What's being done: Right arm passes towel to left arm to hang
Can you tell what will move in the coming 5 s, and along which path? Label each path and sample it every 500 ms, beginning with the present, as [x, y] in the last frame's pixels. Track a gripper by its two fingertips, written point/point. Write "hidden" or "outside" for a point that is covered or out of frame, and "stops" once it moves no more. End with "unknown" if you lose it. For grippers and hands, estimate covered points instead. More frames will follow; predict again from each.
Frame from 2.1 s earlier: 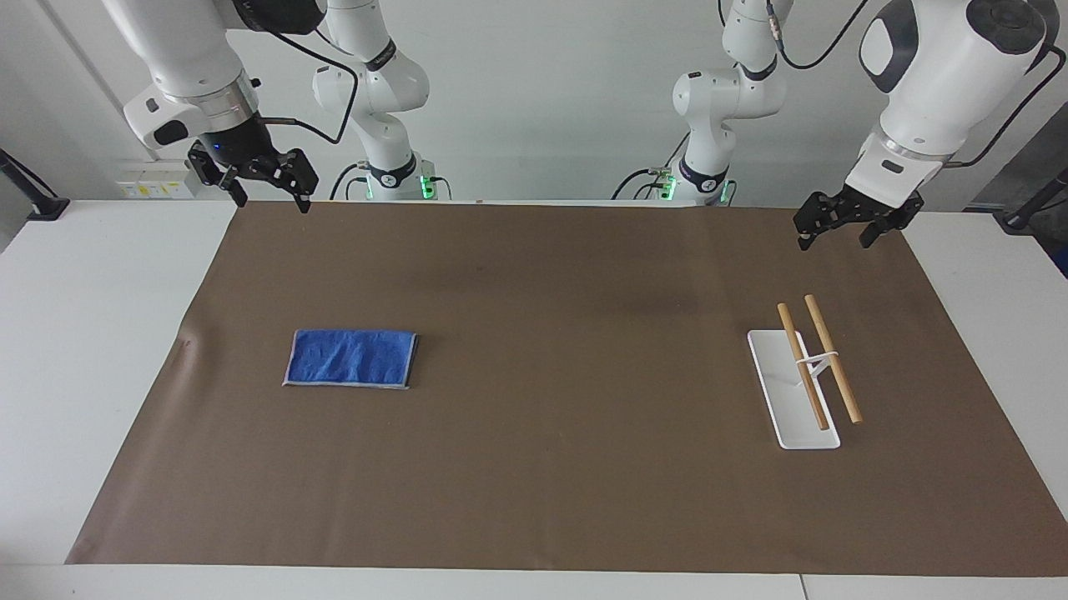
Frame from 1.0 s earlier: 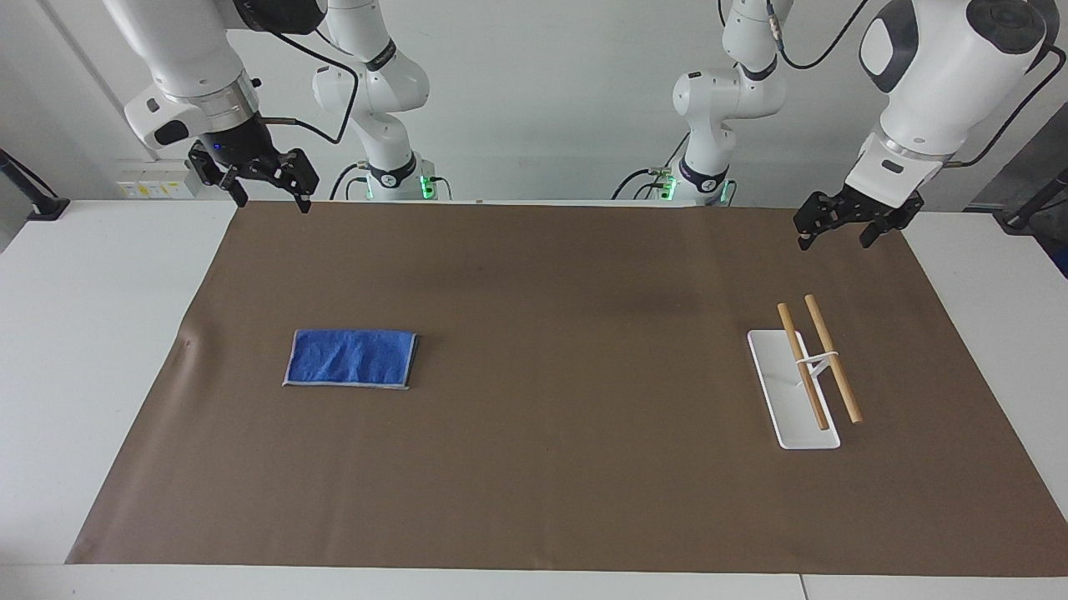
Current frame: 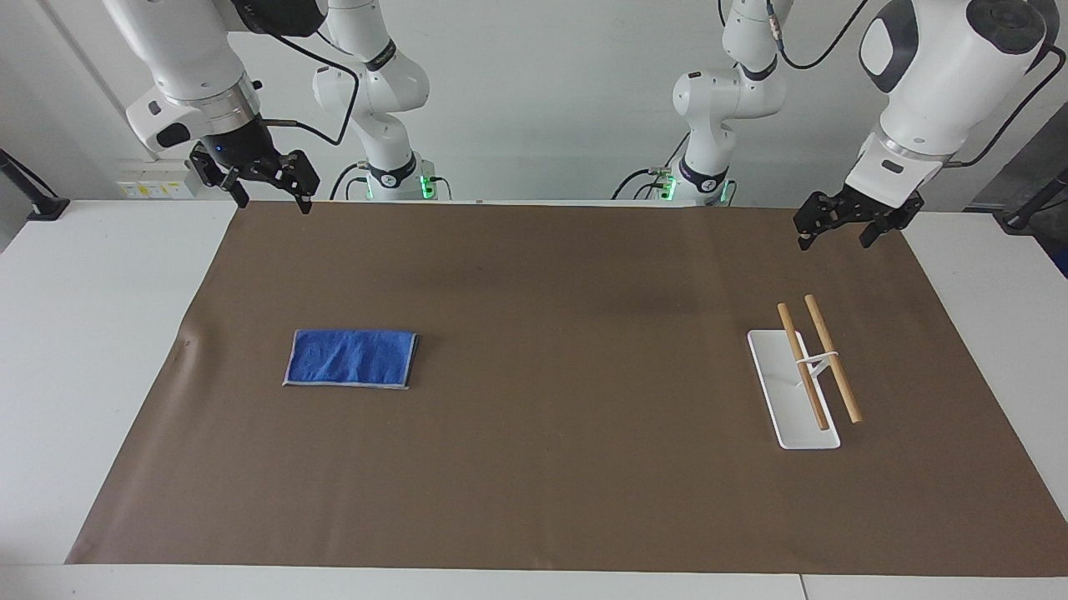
blue towel: [350, 358] [350, 358] [350, 358] [350, 358] [350, 358] [350, 358] [351, 358] [355, 359] [362, 360] [390, 350] [469, 332]
robot's left gripper: [806, 246]/[863, 243] [806, 246]/[863, 243] [806, 246]/[863, 243] [806, 246]/[863, 243] [806, 246]/[863, 243] [806, 246]/[863, 243] [806, 246]/[863, 242] [811, 244]/[868, 241] [812, 241]/[869, 237] [807, 241]/[864, 237] [790, 256]/[840, 254]
robot's right gripper: [246, 203]/[305, 209] [248, 204]/[306, 209] [244, 228]/[301, 230] [277, 295]/[329, 295] [306, 347]/[353, 347] [316, 353]/[361, 353] [322, 357]/[366, 356] [334, 361]/[357, 360] [346, 357]/[348, 356] [379, 341]/[381, 341] [456, 327]/[458, 326]

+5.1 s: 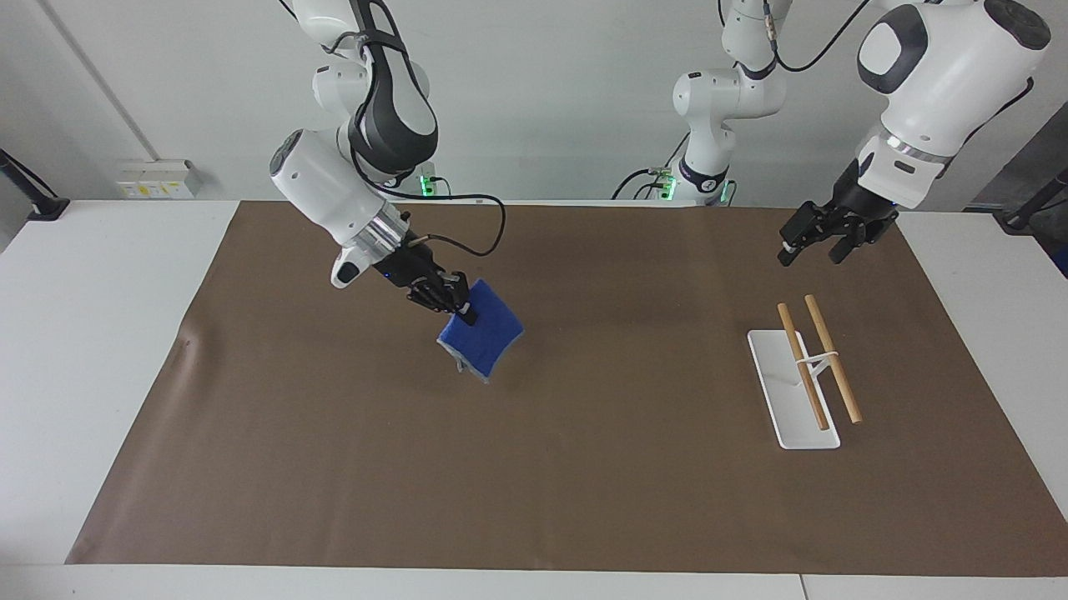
blue towel: [481, 330] [556, 305] [601, 284] [624, 276] [629, 274] [630, 274] [631, 276] [631, 278] [658, 312] [698, 326] [744, 344]
robot's left gripper: [787, 261]/[834, 258] [759, 282]/[776, 273] [733, 286]/[724, 269] [691, 283]/[675, 267] [684, 283]/[666, 267] [674, 293]/[661, 281] [667, 293]/[662, 289] [666, 293]/[666, 293] [691, 302]/[691, 302] [714, 313]/[714, 312] [764, 330]/[764, 330]
robot's right gripper: [469, 323]/[470, 322] [557, 296]/[557, 296] [581, 281]/[581, 282] [607, 272]/[607, 273] [611, 271]/[611, 272] [613, 270]/[613, 271] [613, 270]/[613, 271] [613, 270]/[613, 271] [608, 270]/[612, 276] [534, 302]/[568, 306] [454, 324]/[502, 328]

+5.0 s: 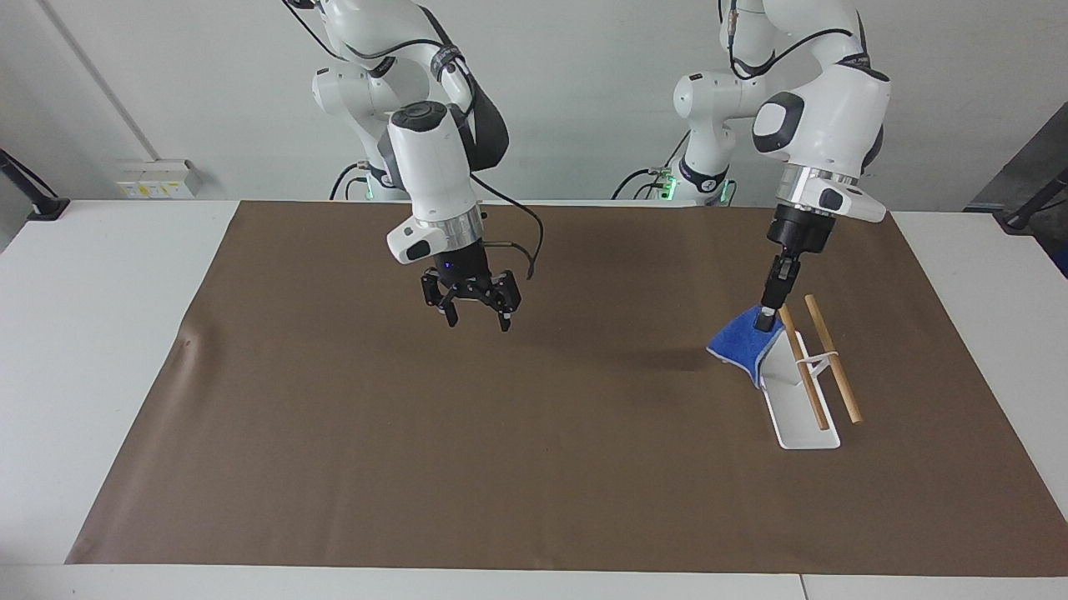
blue towel: [744, 343] [739, 359] [785, 369] [812, 372] [828, 372] [846, 372] [853, 373] [844, 376] [832, 381] [823, 384] [813, 387]
robot's left gripper: [763, 330]/[763, 330] [771, 346]/[771, 346] [810, 358]/[810, 357] [853, 359]/[852, 359] [876, 360]/[875, 359] [911, 359]/[911, 358] [923, 359]/[923, 358] [912, 363]/[909, 357] [891, 364]/[889, 357] [895, 364]/[893, 350] [887, 363]/[893, 348]
robot's right gripper: [455, 324]/[504, 328] [402, 309]/[456, 313] [330, 273]/[387, 280] [253, 226]/[312, 234] [230, 202]/[289, 210] [239, 210]/[297, 217] stops

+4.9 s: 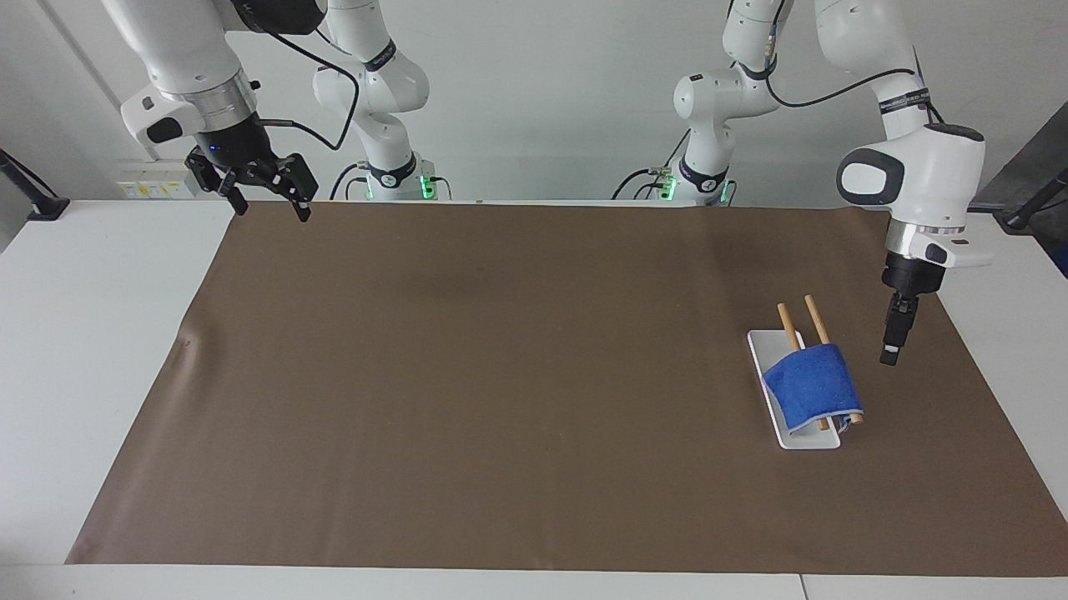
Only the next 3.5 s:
robot's left gripper: [892, 363]/[895, 348] [869, 330]/[893, 320] [855, 291]/[886, 285] [842, 262]/[877, 258] [821, 251]/[863, 248] [815, 252]/[872, 248] stops

